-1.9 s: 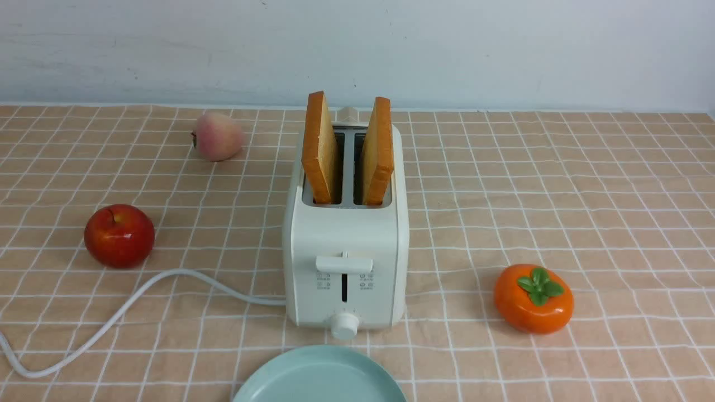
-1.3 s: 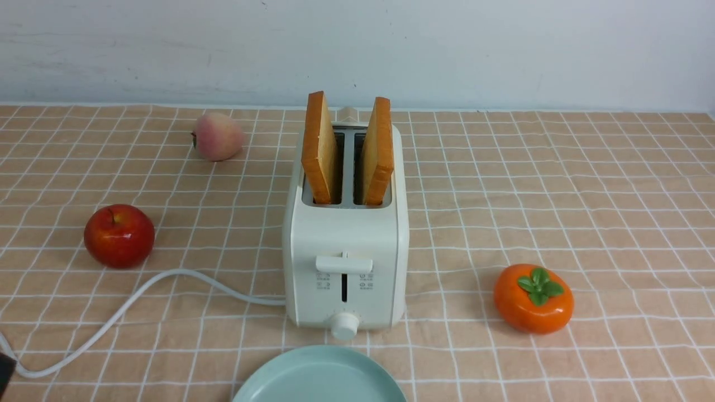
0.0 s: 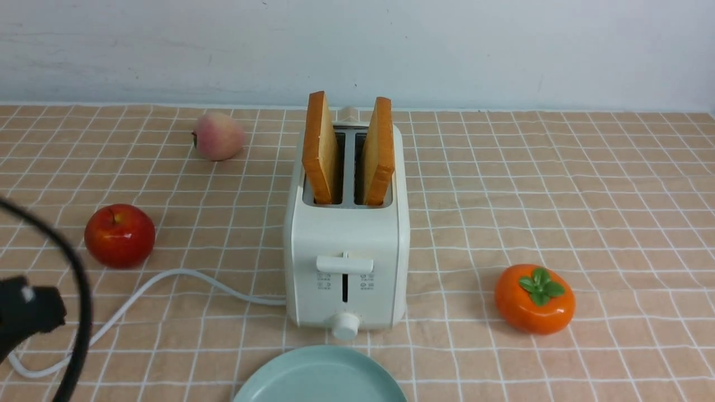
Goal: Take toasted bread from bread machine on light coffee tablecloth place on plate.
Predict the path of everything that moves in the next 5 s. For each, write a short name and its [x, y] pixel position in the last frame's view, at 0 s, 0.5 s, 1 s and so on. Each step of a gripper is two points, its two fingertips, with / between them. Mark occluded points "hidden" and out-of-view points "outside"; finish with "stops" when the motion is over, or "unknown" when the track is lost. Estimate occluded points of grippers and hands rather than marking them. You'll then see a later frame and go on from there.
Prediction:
slice of toasted bread: [321, 155] [321, 155] [321, 155] [323, 156] [275, 240] [306, 359] [353, 376] [343, 398] stops
robot's left gripper: [50, 309]/[50, 309] [184, 164]/[184, 164] [295, 134]/[330, 129] [319, 122]/[326, 120] [233, 54]/[238, 53] [288, 368]/[292, 368] [323, 386]/[328, 383] outside [185, 329]/[186, 330] [81, 398]/[81, 398] outside
robot's right gripper: outside outside [648, 387]/[651, 387] [630, 371]/[633, 371] [635, 330]/[640, 331] [639, 318]/[645, 319] [640, 304]/[646, 306] [637, 296]/[644, 296] [627, 261]/[636, 263] [446, 177]/[471, 175] [361, 157]/[406, 156]

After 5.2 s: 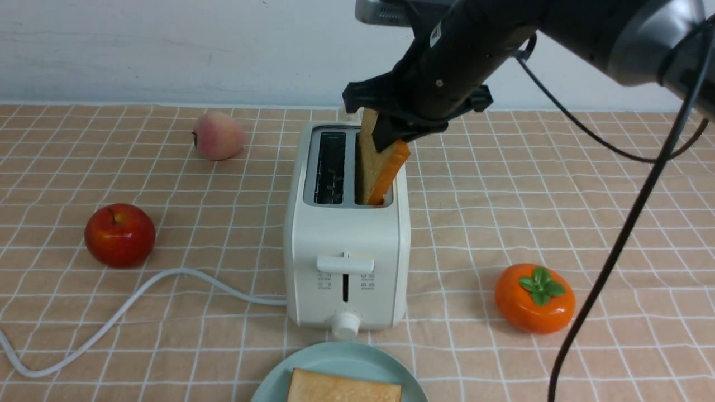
slice of toasted bread: [381, 157] [476, 37] [399, 199] [308, 383] [326, 389] [334, 394] stops
robot's left gripper: outside [32, 400]/[32, 400] [37, 366]/[37, 366] [43, 357]/[43, 357] [43, 360]/[43, 360] [43, 354]/[43, 354] [40, 306]/[40, 306] [35, 279]/[35, 279] [35, 279]/[35, 279] [29, 347]/[29, 347] outside
robot's right gripper: [378, 141]/[389, 141] outside [440, 372]/[447, 368] outside outside/[380, 398] [574, 266]/[598, 261] outside outside outside stops

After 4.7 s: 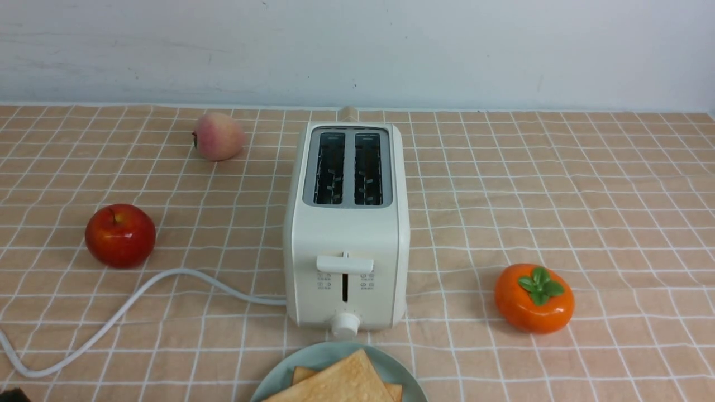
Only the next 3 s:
robot's left gripper: [14, 401]/[15, 401] outside stops

